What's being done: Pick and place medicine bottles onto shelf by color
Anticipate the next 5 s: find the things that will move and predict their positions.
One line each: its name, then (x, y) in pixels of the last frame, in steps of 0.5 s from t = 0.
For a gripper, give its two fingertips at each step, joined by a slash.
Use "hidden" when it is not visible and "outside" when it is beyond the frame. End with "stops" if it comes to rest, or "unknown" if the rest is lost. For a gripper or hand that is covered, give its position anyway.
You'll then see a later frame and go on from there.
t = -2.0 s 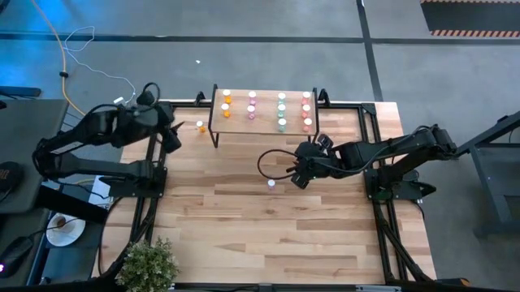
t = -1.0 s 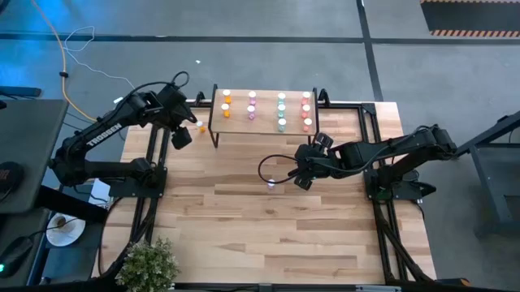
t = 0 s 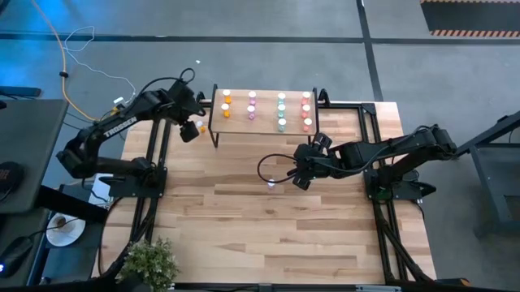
robot's left gripper: (186, 116)/(192, 126) (188, 117)/(193, 126) (185, 134)/(190, 143) (191, 139)/(197, 148) (195, 126)/(203, 133) (198, 126)/(206, 133) (191, 120)/(199, 128) (181, 129)/(188, 137) (177, 166)/(179, 175) (168, 187)/(168, 196) (161, 201)/(159, 211)

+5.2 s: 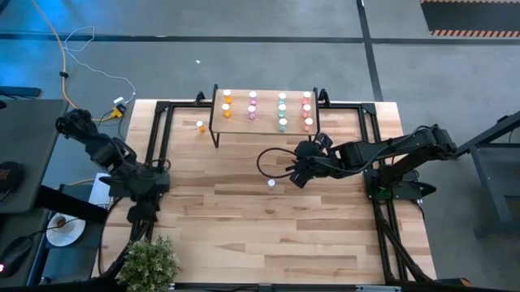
green potted plant: (149, 266) (149, 266) (149, 266) (149, 266) (150, 265) (154, 260) (156, 256) (159, 249) (162, 243) (164, 240) (164, 238)
robot's left gripper: (159, 210)/(157, 220) (151, 235)/(149, 247) (156, 244)/(155, 256) (157, 248)/(156, 259) (159, 251)/(159, 252) (160, 241)/(160, 242) (163, 232)/(163, 232) (164, 233)/(164, 233) (165, 224)/(165, 224) (167, 221)/(166, 222) (170, 215)/(170, 222)

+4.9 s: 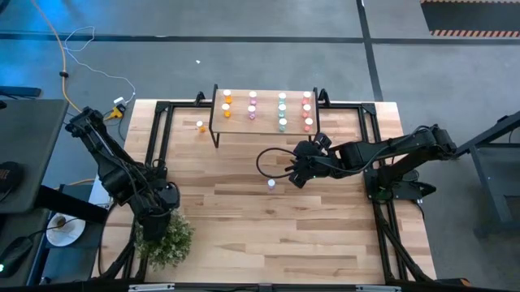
robot's left gripper: (170, 216)/(169, 222) (176, 194)/(177, 202) (176, 149)/(180, 155) (168, 128)/(174, 132) (175, 141)/(182, 143) (182, 137)/(189, 139) (199, 143)/(204, 147) (205, 139)/(206, 146) (200, 134)/(203, 142) (199, 128)/(202, 137) (197, 125)/(201, 133)

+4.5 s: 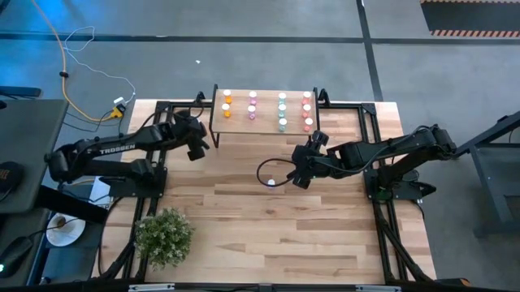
robot's left gripper: (199, 128)/(202, 137) (197, 125)/(201, 133) (199, 123)/(203, 131) (197, 120)/(202, 128) (190, 122)/(195, 130) (195, 117)/(199, 126) (197, 117)/(202, 125) (199, 115)/(206, 122) (204, 116)/(211, 122) (208, 112)/(214, 119) (210, 112)/(216, 119)

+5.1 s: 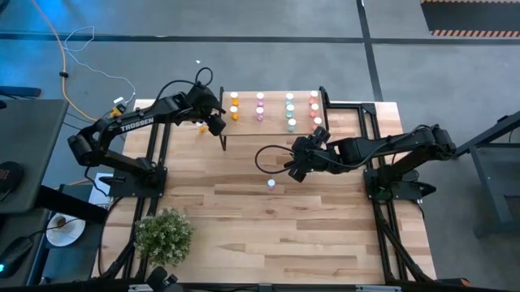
robot's left gripper: (211, 111)/(218, 118) (211, 111)/(218, 118) (201, 112)/(207, 119) (192, 123)/(200, 128) (195, 125)/(203, 128) (194, 125)/(203, 127) (195, 124)/(203, 125) (194, 125)/(203, 126) (196, 126)/(205, 127) stops

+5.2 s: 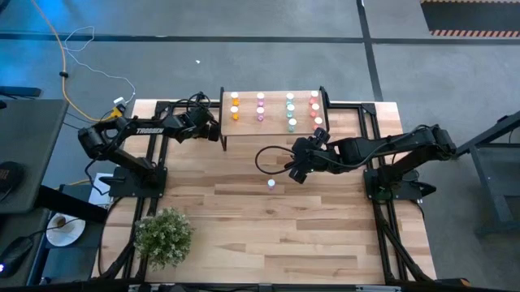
orange medicine bottle with white cap: hidden hidden hidden hidden (201, 113) (214, 115) (228, 127) (232, 125) stops
robot's left gripper: (200, 129)/(204, 129) (196, 128)/(200, 129) (192, 127)/(196, 128) (192, 123)/(195, 124) (196, 114)/(199, 116) (214, 113)/(216, 117) (229, 124)/(231, 129) (232, 125)/(233, 129) stops

